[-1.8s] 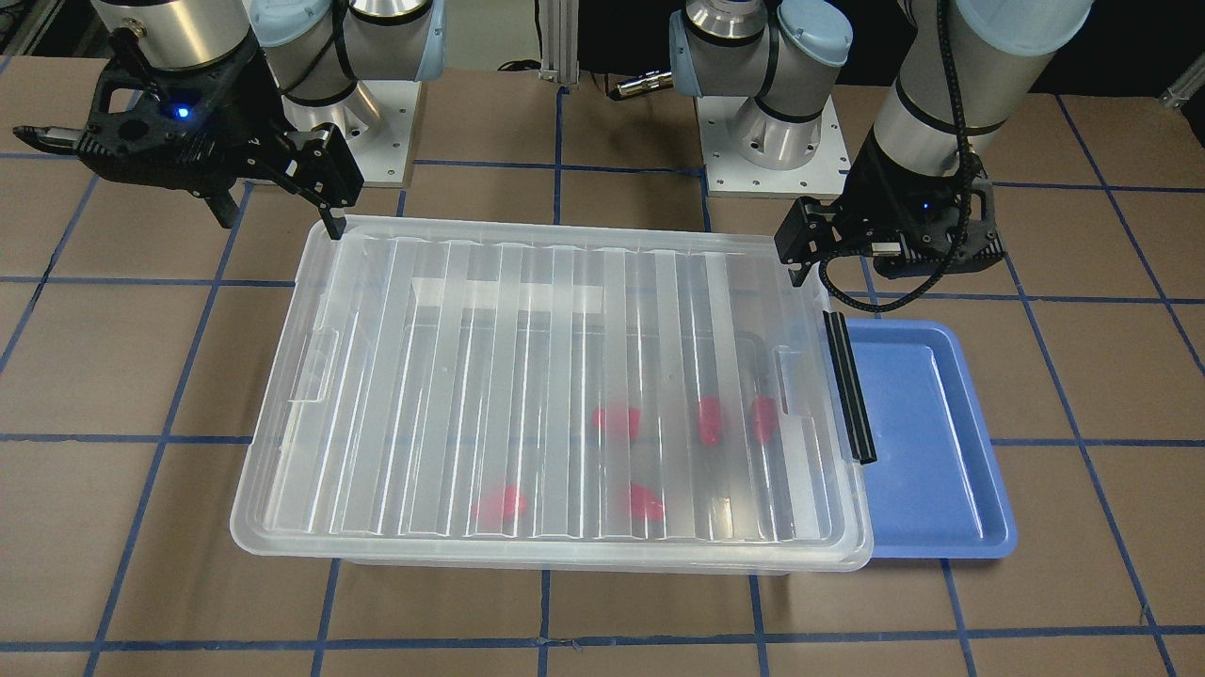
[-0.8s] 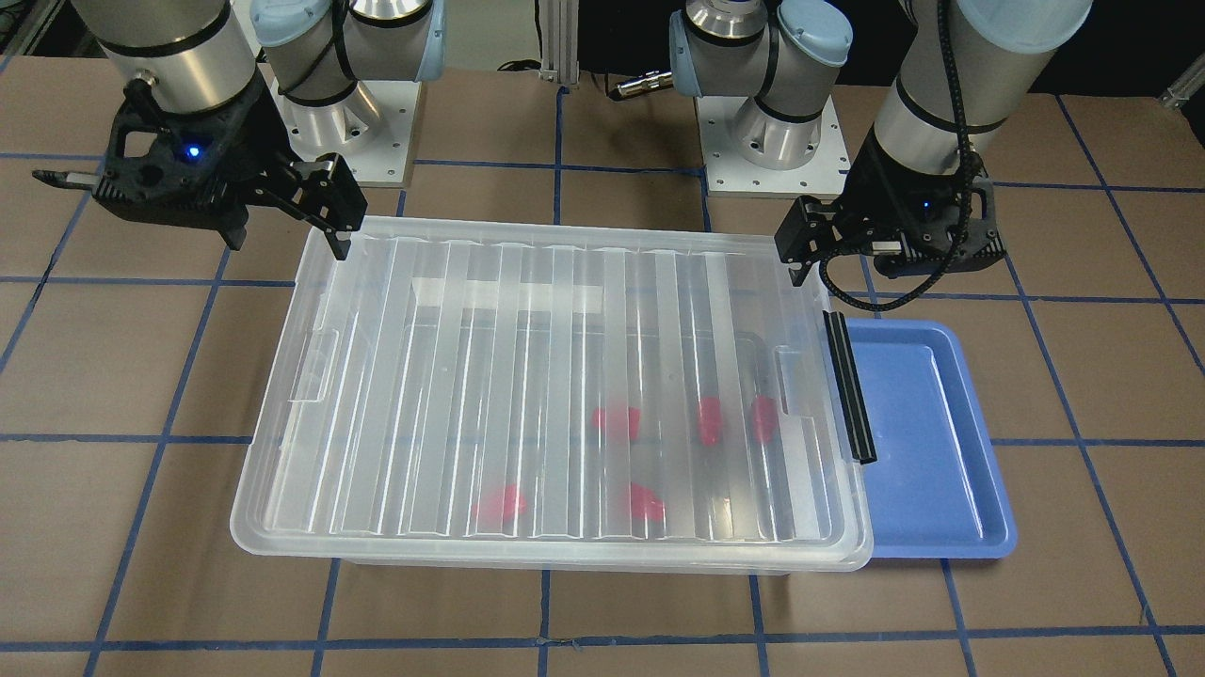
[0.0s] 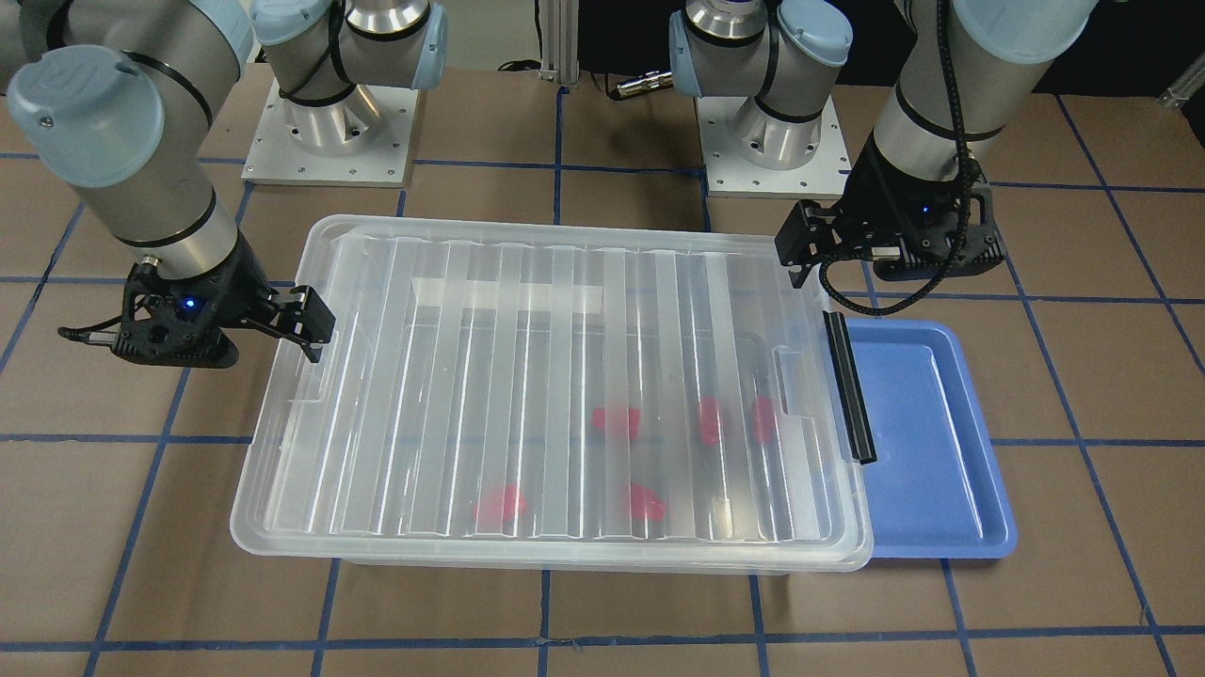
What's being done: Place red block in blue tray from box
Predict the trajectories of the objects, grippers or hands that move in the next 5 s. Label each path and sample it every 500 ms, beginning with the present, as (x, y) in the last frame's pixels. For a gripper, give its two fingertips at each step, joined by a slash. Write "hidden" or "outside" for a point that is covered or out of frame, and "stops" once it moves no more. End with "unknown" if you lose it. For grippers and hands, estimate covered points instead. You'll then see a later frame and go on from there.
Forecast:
clear plastic box lid: (555, 387) (555, 387) (525, 387) (490, 386) (450, 385) (401, 383) (360, 381) (335, 379) (322, 378) (309, 377) (303, 376)
robot's left gripper: (882, 273)/(798, 280) (886, 274)/(800, 281) (884, 287)/(799, 294) (893, 291)/(806, 298) (894, 267)/(805, 273) (892, 256)/(804, 262) (892, 267)/(804, 273) (863, 295)/(778, 300) (817, 326)/(737, 327) (775, 341)/(700, 338) (755, 356)/(686, 352)
robot's right gripper: (314, 352)/(230, 348) (314, 361)/(231, 358) (286, 367)/(203, 361) (251, 369)/(167, 363) (200, 367)/(114, 364) (153, 361)/(66, 360) (115, 356)/(26, 354) (88, 350)/outside (64, 344)/outside (60, 342)/outside (24, 331)/outside

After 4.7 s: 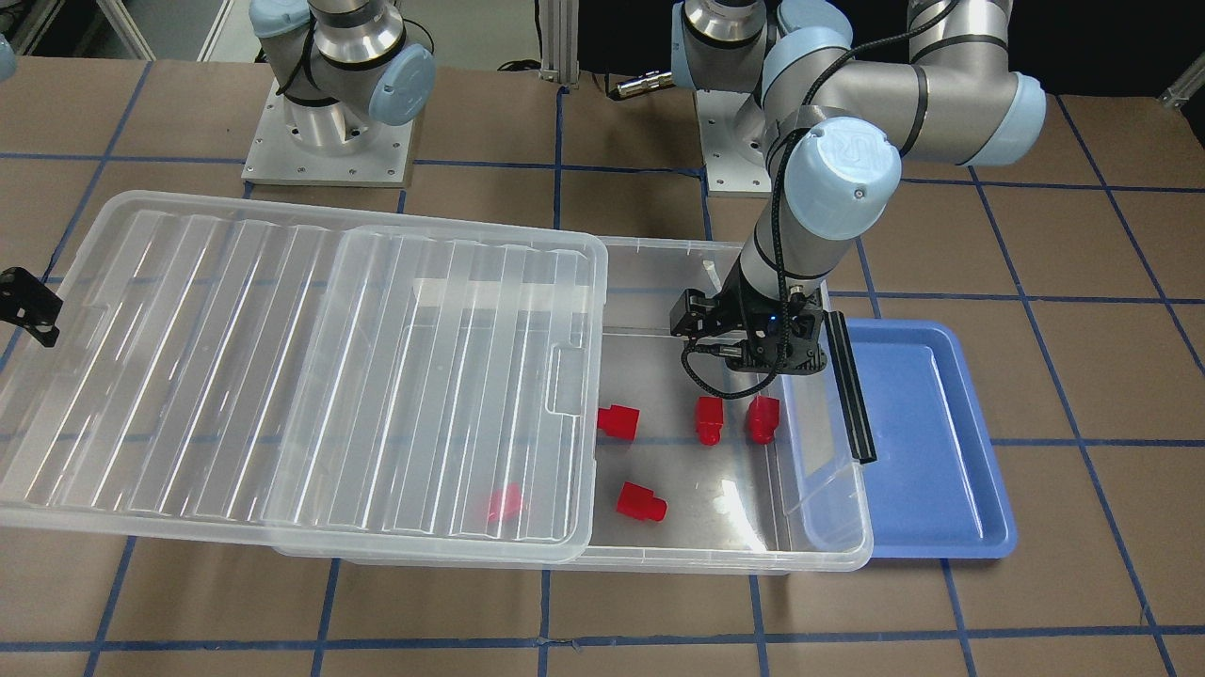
red block: (710, 419) (710, 419) (710, 419) (710, 419) (710, 421) (711, 423) (712, 425) (735, 418) (783, 408) (915, 391) (937, 396)
robot's left gripper: (763, 347)/(691, 343) (750, 361)/(684, 357) (744, 378)/(680, 374) (739, 389)/(679, 386) (734, 397)/(677, 394) (725, 400)/(680, 398) (713, 405)/(695, 404) (732, 412)/(712, 413) (770, 382)/(748, 384) (901, 365)/(877, 367) (993, 365)/(972, 364)
robot's right gripper: (50, 340)/outside (0, 305)/outside (1, 227)/outside (139, 220)/(33, 207) (279, 230)/(181, 212) (293, 242)/(196, 224) stops

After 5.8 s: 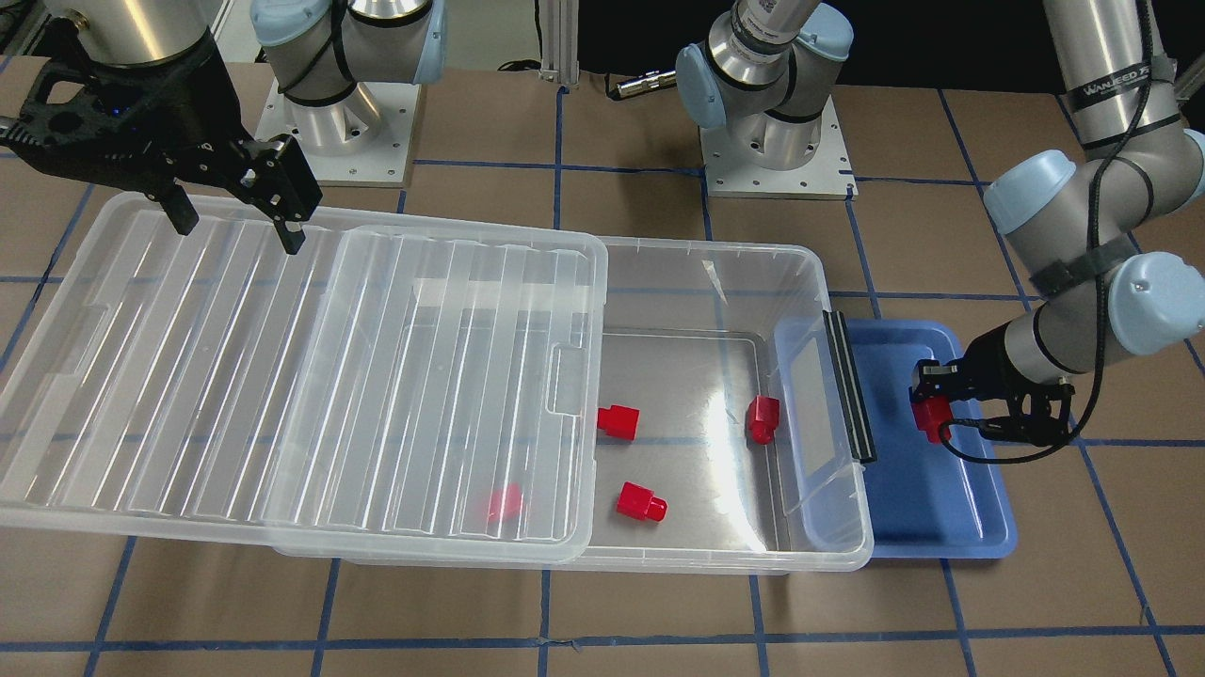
red block: (932, 414) (923, 419) (913, 425) stops
robot's left gripper: (931, 396)/(914, 395) (918, 408)/(902, 406) (946, 408)/(892, 403) (1025, 375)/(954, 373) (1017, 294)/(931, 295) (933, 266)/(843, 258) (879, 253)/(791, 243) (862, 243)/(774, 232) stops
robot's right gripper: (294, 247)/(196, 229) (294, 247)/(196, 229) (294, 247)/(197, 229) (294, 247)/(197, 229) (294, 247)/(197, 229) (294, 247)/(197, 229) (295, 247)/(197, 229) (294, 247)/(197, 229) (227, 257)/(125, 242) (16, 253)/outside outside

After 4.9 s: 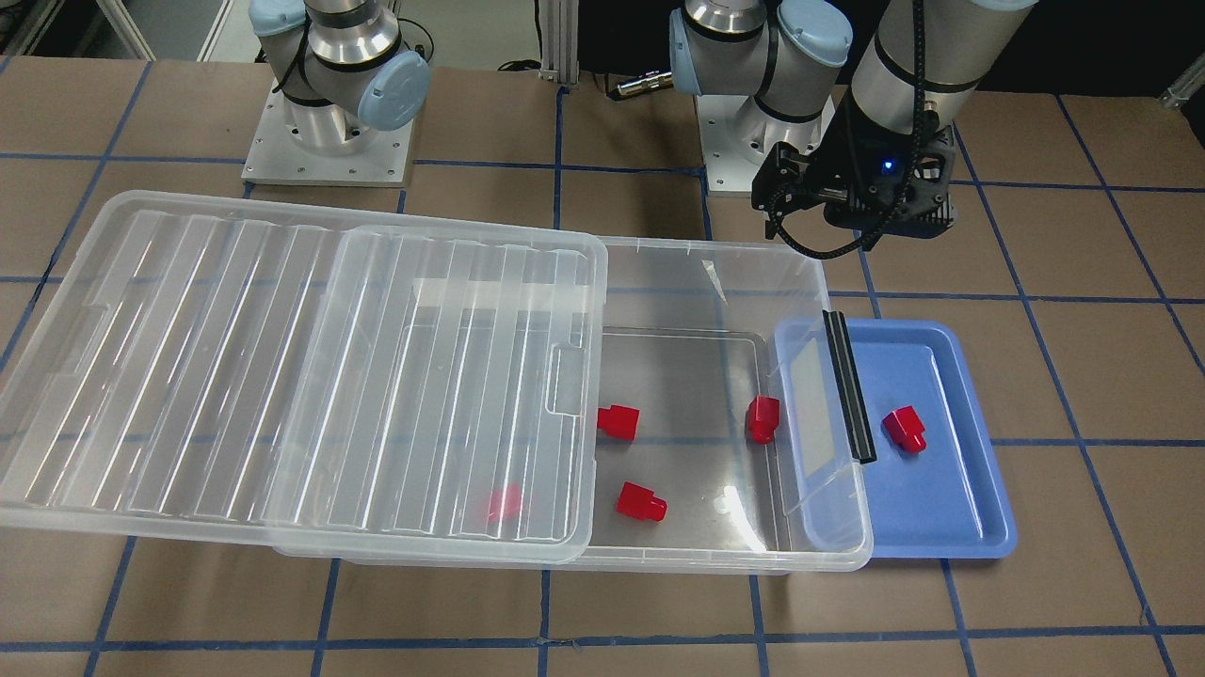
clear plastic box lid: (303, 376) (309, 376) (314, 376) (320, 376) (353, 378) (388, 381) (423, 383) (473, 385) (526, 386) (560, 387) (561, 387)
robot's right gripper: outside outside (23, 325)/outside (53, 334)/outside (75, 339)/outside (100, 344)/(18, 347) (149, 354)/(66, 356) (207, 360)/(126, 358) (262, 361)/(181, 357) (272, 365)/(189, 361) (235, 336)/(142, 329)

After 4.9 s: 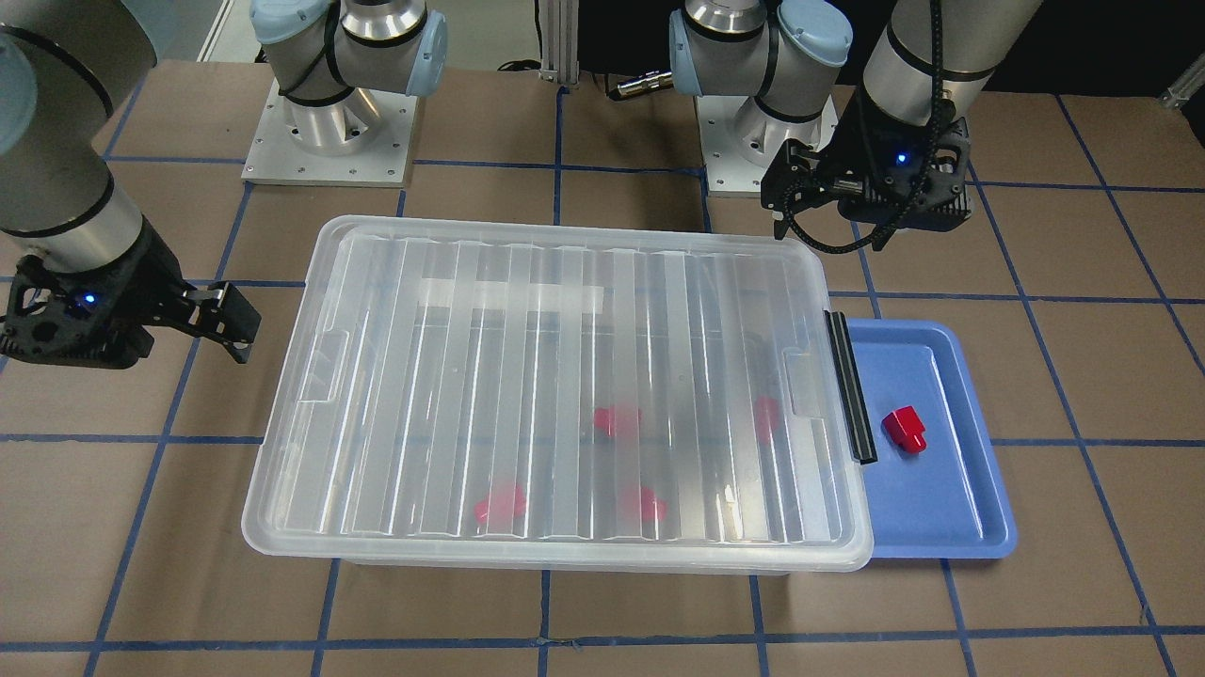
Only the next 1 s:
robot's right gripper: (245, 353)/(155, 348) (230, 255)/(132, 247) (306, 226)/(213, 212)

